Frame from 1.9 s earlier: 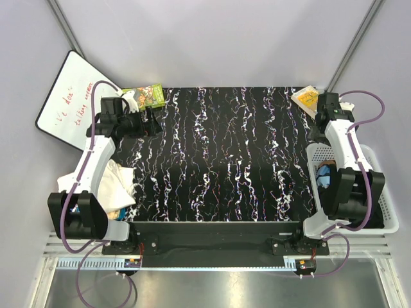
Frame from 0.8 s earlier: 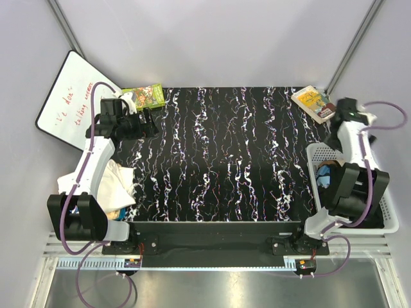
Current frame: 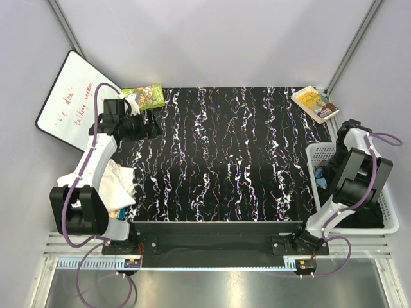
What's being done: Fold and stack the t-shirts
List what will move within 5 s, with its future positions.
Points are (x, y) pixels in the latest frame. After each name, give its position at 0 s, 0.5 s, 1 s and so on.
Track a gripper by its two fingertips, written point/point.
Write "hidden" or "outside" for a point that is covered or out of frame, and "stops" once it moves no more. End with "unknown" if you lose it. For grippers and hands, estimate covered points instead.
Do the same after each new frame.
black t-shirt: (353, 204) (347, 194) (345, 174) (333, 135) (275, 135) (232, 160) (226, 160) (226, 160) (226, 160) (222, 158) (213, 157)
robot's left gripper: (143, 136)/(162, 133) (143, 136)/(162, 133) (146, 137)/(164, 133) (147, 135)/(165, 131) (146, 135)/(164, 131) (146, 134)/(164, 130) (169, 147)/(187, 148) (183, 163)/(199, 167) (190, 166)/(190, 166) (169, 136)/(169, 136) (150, 132)/(150, 132)
robot's right gripper: (331, 178)/(341, 185) (341, 169)/(341, 169) (362, 137)/(362, 137) (334, 76)/(334, 76) (238, 94)/(238, 94) (194, 149)/(194, 149) (187, 133)/(205, 129) (208, 120)/(228, 116) (227, 123)/(247, 121) (239, 144)/(260, 141) (238, 173)/(258, 169)

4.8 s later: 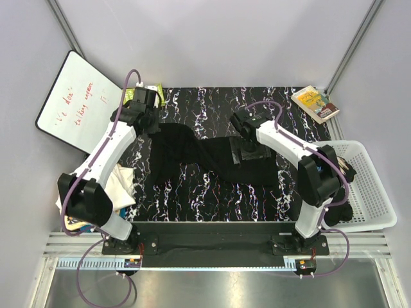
black t-shirt: (213, 157) (212, 158) (208, 156) (205, 145) (199, 152) (198, 159) (199, 159) (199, 158) (199, 158) (198, 157) (200, 146)
robot's left gripper: (153, 129)/(153, 129) (151, 134)/(151, 134) (144, 134)/(144, 134) (138, 120)/(138, 120) (122, 126)/(122, 126) (144, 118)/(144, 118) (147, 129)/(147, 129) (141, 131)/(141, 131) (141, 131)/(141, 131) (140, 132)/(140, 132) (125, 116)/(125, 116)
robot's right gripper: (241, 166)/(261, 162) (243, 184)/(248, 182) (253, 169)/(253, 169) (257, 141)/(257, 141) (264, 139)/(264, 139) (250, 142)/(257, 140) (243, 121)/(260, 119) (227, 159)/(242, 155) (219, 168)/(233, 163) (235, 155)/(235, 155) (256, 114)/(256, 114)

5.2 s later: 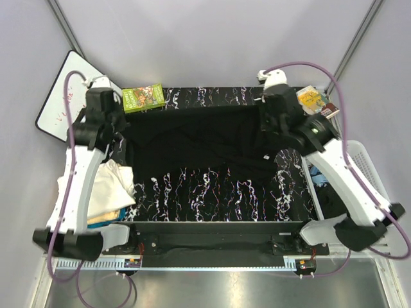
black t-shirt: (200, 141) (200, 146) (197, 156) (196, 159) (196, 158) (196, 159) (196, 159) (194, 147) (201, 132) (205, 138) (197, 157)
robot's left gripper: (119, 120)/(119, 120) (105, 113)/(105, 113) (146, 124)/(146, 124) (130, 118)/(149, 112) (143, 142)/(154, 138) (151, 146)/(162, 141) (155, 143)/(155, 143) (137, 100)/(137, 100) (108, 94)/(108, 94) (86, 100)/(86, 100) (126, 103)/(126, 103)
robot's right gripper: (266, 113)/(266, 113) (279, 109)/(279, 109) (262, 111)/(262, 111) (233, 107)/(234, 107) (232, 108)/(233, 108) (232, 113)/(233, 113) (232, 116)/(233, 116) (241, 99)/(241, 99) (283, 71)/(283, 71) (304, 82)/(304, 82) (247, 87)/(247, 87)

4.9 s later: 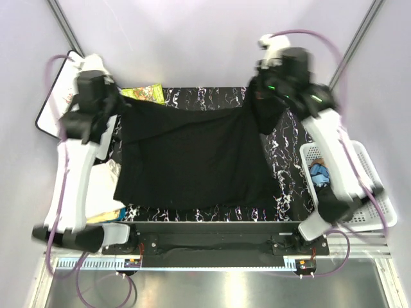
black t-shirt: (198, 156) (195, 168) (194, 170) (194, 170) (194, 170) (194, 171) (194, 171) (194, 169) (195, 166) (204, 146) (214, 139)
robot's left gripper: (123, 99)/(123, 99) (131, 133)/(131, 133) (132, 132)/(132, 132) (133, 134)/(133, 134) (133, 135)/(133, 135) (134, 137)/(134, 137) (134, 137)/(134, 137) (133, 139)/(134, 139) (127, 130)/(127, 130) (106, 108)/(106, 108) (95, 101)/(95, 101)
robot's right gripper: (253, 84)/(253, 84) (214, 124)/(224, 122) (236, 113)/(246, 115) (241, 120)/(248, 129) (237, 121)/(242, 130) (228, 131)/(233, 140) (230, 136)/(230, 136) (234, 120)/(234, 120) (239, 101)/(239, 101) (285, 66)/(285, 66) (312, 83)/(312, 83)

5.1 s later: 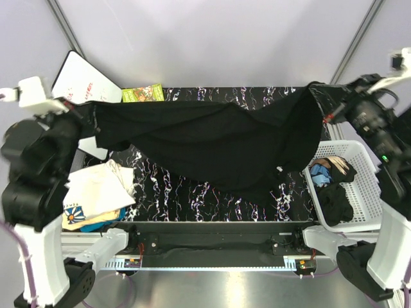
black t-shirt: (215, 139) (218, 149) (206, 168) (204, 148) (202, 147) (202, 156) (202, 158) stops
robot's left gripper: (92, 101)/(92, 101) (91, 94)/(91, 94) (137, 110)/(137, 110) (138, 95)/(138, 95) (135, 117)/(135, 117) (131, 131)/(131, 131) (125, 145)/(125, 145) (117, 154)/(136, 147) (116, 151)/(135, 143) (117, 145)/(137, 138) (140, 137)/(140, 137)
robot's right gripper: (315, 84)/(315, 84) (325, 65)/(325, 65) (254, 94)/(254, 94) (254, 85)/(254, 85) (258, 88)/(258, 88) (260, 131)/(260, 131) (262, 152)/(262, 152) (259, 127)/(259, 127) (263, 161)/(264, 162) (265, 150)/(275, 155) (248, 153)/(248, 153)

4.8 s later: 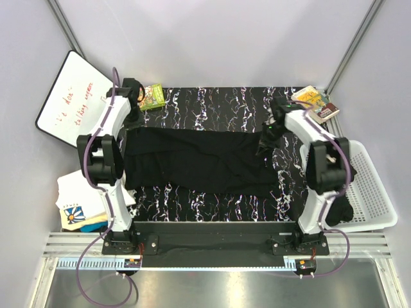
black t-shirt: (201, 161) (201, 161) (205, 148) (210, 142) (213, 140) (214, 139) stops
robot's left gripper: (135, 134)/(135, 134) (142, 139)/(142, 139) (149, 135)/(149, 135) (152, 148)/(152, 148) (155, 141)/(155, 141) (137, 137)/(158, 133) (138, 164)/(159, 158) (139, 161)/(158, 155) (143, 161)/(161, 157) (154, 165)/(154, 165) (149, 163)/(149, 163)
robot's right gripper: (257, 154)/(257, 154) (249, 145)/(249, 145) (250, 119)/(250, 119) (263, 124)/(263, 124) (273, 105)/(273, 105) (266, 147)/(279, 148) (259, 172)/(271, 177) (258, 167)/(267, 174) (259, 165)/(259, 165) (261, 158)/(261, 158) (267, 147)/(267, 147)

